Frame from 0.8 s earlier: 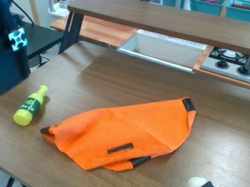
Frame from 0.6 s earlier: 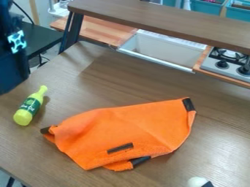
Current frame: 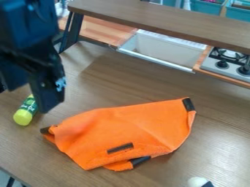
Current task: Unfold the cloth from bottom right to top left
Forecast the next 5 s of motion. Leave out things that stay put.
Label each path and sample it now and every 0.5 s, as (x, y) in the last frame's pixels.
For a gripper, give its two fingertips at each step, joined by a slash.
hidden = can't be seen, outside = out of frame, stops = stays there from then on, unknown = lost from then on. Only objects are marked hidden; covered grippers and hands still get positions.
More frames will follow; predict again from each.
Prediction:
black robot gripper: (53, 108)/(18, 87) (81, 115)/(57, 92) (105, 123)/(87, 101) (111, 132)/(94, 111) (117, 142)/(101, 121) (121, 149)/(105, 127) (122, 154)/(106, 132) (124, 160)/(108, 137) (120, 157)/(110, 141) (116, 152)/(111, 145) (117, 158)/(109, 146)

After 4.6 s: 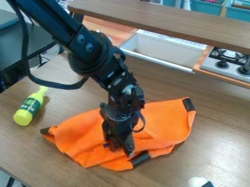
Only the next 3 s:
orange cloth with black tape: (121, 132) (122, 134) (122, 136) (122, 137) (122, 136) (121, 132) (120, 126)
black robot gripper: (115, 151)/(111, 146) (117, 159)/(109, 146) (119, 168)/(106, 146) (117, 166)/(105, 147) (111, 156)/(105, 149) (106, 130)/(103, 128) (102, 93)/(99, 91)

